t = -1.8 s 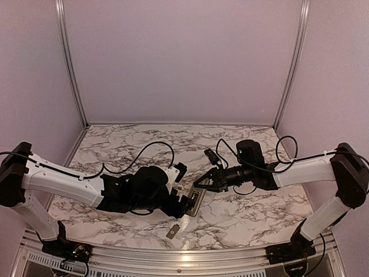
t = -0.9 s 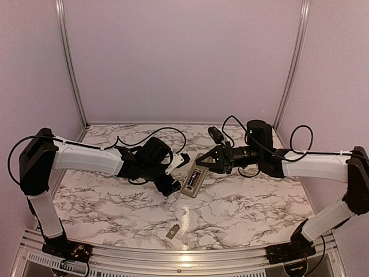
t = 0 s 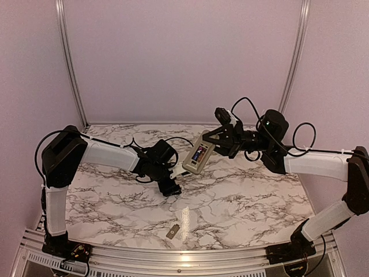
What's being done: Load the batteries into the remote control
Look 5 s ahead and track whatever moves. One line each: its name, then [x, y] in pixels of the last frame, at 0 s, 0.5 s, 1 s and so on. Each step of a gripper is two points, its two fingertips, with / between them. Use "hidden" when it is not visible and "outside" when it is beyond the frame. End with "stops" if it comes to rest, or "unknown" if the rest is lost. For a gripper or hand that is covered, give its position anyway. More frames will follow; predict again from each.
grey remote control: [200, 152] [204, 160] [205, 174] [204, 177] [204, 179] [204, 178] [205, 176] [205, 175] [206, 173] [207, 172] [209, 171]
small dark battery: [197, 155] [200, 162] [202, 177] [201, 181] [201, 182] [201, 181] [201, 179] [201, 179] [203, 177] [204, 176] [205, 174]
robot's left gripper: [174, 179]/[179, 193] [176, 186]/[177, 189] [158, 195]/[159, 196] [156, 197]/[158, 200] [146, 189]/[153, 199] [139, 173]/[153, 174] [149, 191]/[160, 185] [147, 200]/[161, 189] [146, 197]/[158, 186] [148, 200]/[159, 190] [151, 196]/[160, 187]
robot's right gripper: [203, 137]/[202, 141] [206, 144]/[206, 148] [207, 160]/[207, 163] [205, 165]/[205, 167] [205, 166]/[205, 168] [205, 168]/[205, 169] [204, 165]/[205, 166] [206, 163]/[207, 165] [208, 162]/[209, 163] [208, 161]/[209, 163] [210, 160]/[211, 161]

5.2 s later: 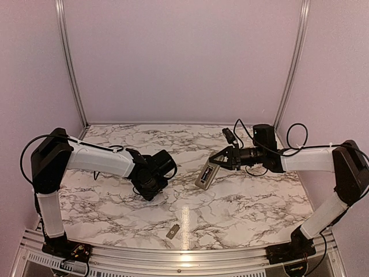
grey remote control: [209, 171] [211, 170] [212, 168] [213, 167] [213, 167] [214, 169] [214, 171] [214, 171] [214, 172] [234, 159] [240, 156]
small gold battery: [160, 192] [165, 188] [170, 186] [171, 186] hidden hidden [169, 188] [175, 191] [186, 196] [202, 205] [216, 212]
small dark battery: [206, 174] [207, 172] [209, 171] [209, 170] [210, 170] [210, 172] [210, 174] [210, 174] [211, 174] [231, 160] [236, 156]
robot's left gripper: [152, 195]/[160, 187] [156, 189]/[163, 184] [166, 183]/[169, 181] [170, 181]/[172, 181] [170, 187]/[176, 189] [174, 183]/[176, 183] [166, 177]/[172, 179] [165, 181]/[170, 183] [165, 182]/[172, 185] [195, 188]/[207, 195] [200, 201]/[212, 210]
robot's right gripper: [211, 160]/[211, 161] [212, 158]/[213, 160] [214, 157]/[215, 159] [215, 156]/[215, 158] [215, 156]/[216, 158] [216, 158]/[216, 160] [216, 160]/[217, 162] [216, 160]/[217, 161] [216, 160]/[217, 162] [240, 144]/[240, 146] [244, 145]/[245, 147]

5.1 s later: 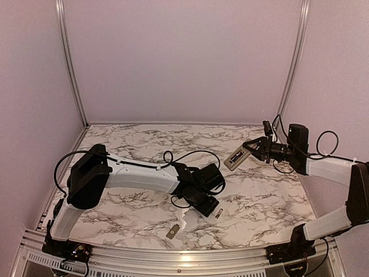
grey remote control: [240, 156] [243, 154] [245, 152] [245, 152] [245, 153] [239, 157] [229, 164] [218, 168] [206, 173] [195, 177] [195, 176]
small gold battery: [219, 214] [231, 220] hidden hidden hidden hidden hidden hidden hidden [192, 175] [194, 172]
small dark battery: [236, 156] [240, 155] [241, 153] [242, 152] [241, 154] [236, 158] [226, 166] [214, 170] [202, 174] [191, 178] hidden
robot's left gripper: [200, 201]/[212, 210] [216, 198]/[234, 213] [228, 210]/[244, 227] [229, 216]/[235, 223] [222, 213]/[223, 214] [163, 199]/[164, 200] [156, 201]/[161, 204] [159, 200]/[161, 201] [163, 170]/[165, 171] [190, 174]/[191, 175] [193, 173]/[195, 174]
robot's right gripper: [244, 145]/[245, 147] [247, 143]/[248, 145] [249, 142]/[249, 144] [249, 142]/[249, 144] [249, 142]/[249, 144] [240, 147]/[241, 149] [231, 154]/[232, 156] [230, 153]/[231, 155] [207, 166]/[208, 167] [195, 165]/[196, 167] [194, 164]/[195, 166]

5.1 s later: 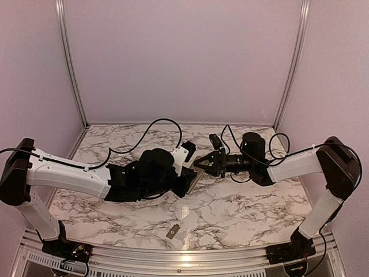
grey remote control: [195, 175] [194, 175] [194, 177] [193, 181] [190, 195] [187, 199] [186, 201] stops
small gold battery: [194, 172] [194, 174] [193, 180] [192, 185] [189, 198] [187, 203] [186, 206] [185, 206] [186, 208] stops
small dark battery: hidden hidden hidden [189, 184] [186, 197] [184, 202] [182, 205] [182, 206] [183, 208] stops
robot's left gripper: [193, 173]/[195, 174] [191, 171]/[198, 176] [174, 158]/[197, 169] [174, 163]/[185, 179] [182, 187]/[183, 197] [185, 192]/[186, 198] [186, 195]/[186, 200] [185, 197]/[185, 202] [185, 200]/[185, 203] stops
robot's right gripper: [194, 164]/[195, 166] [195, 164]/[195, 166] [195, 166]/[196, 168] [193, 167]/[193, 169] [187, 182]/[188, 183] [184, 186]/[185, 187] [183, 188]/[184, 189] stops

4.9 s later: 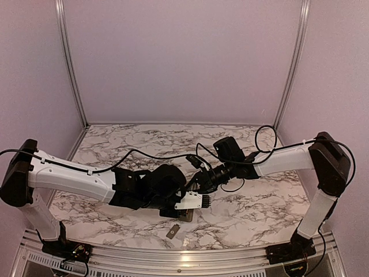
grey remote control: [186, 203] [186, 198] [192, 186] [191, 180] [189, 178] [188, 176] [191, 178] [191, 178] [190, 177] [186, 184] [185, 193]
small gold battery: [186, 211] hidden [191, 191] [190, 183] [188, 182] [186, 180] hidden hidden hidden hidden hidden
small dark battery: [183, 210] hidden [188, 190] [188, 182] [185, 181] [184, 179] hidden hidden hidden hidden hidden
robot's left gripper: [188, 201]/[188, 203] [185, 198]/[185, 202] [157, 149]/[177, 175] [167, 171]/[184, 186] [175, 172]/[189, 179] [176, 171]/[185, 175] [170, 166]/[185, 176] [178, 170]/[199, 182] [185, 172]/[197, 179] [180, 180]/[188, 190] [182, 192]/[187, 203]
robot's right gripper: [183, 192]/[185, 192] [183, 188]/[185, 189] [190, 175]/[191, 176] [190, 166]/[191, 166] [186, 167]/[187, 168] [186, 163]/[187, 164] [189, 162]/[190, 163] [191, 165]/[192, 166] [191, 163]/[192, 165] [207, 149]/[211, 153] [228, 142]/[234, 142]

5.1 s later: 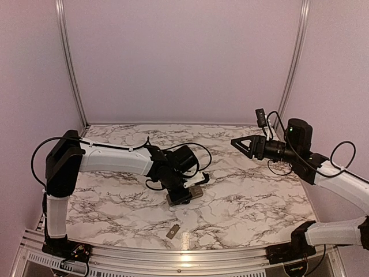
grey battery cover: [173, 231] [173, 231] [173, 231] [173, 231] [173, 231] [173, 231] [173, 232] [177, 226] [179, 173] [175, 169] [175, 165]
robot's left gripper: [183, 192]/[187, 203] [181, 197]/[185, 207] [179, 194]/[183, 210] [169, 171]/[178, 184] [172, 203]/[181, 209] [174, 216]/[180, 221] [175, 222]/[180, 226] [178, 224]/[179, 225] [176, 163]/[177, 164] [170, 155]/[171, 157] [170, 148]/[171, 150]
robot's right gripper: [231, 142]/[237, 141] [236, 146]/[241, 144] [235, 148]/[240, 145] [226, 140]/[236, 135] [217, 148]/[226, 148] [220, 147]/[231, 147] [220, 147]/[231, 147] [220, 148]/[230, 148] [206, 163]/[208, 160] [200, 170]/[190, 166] [187, 168]/[177, 169]

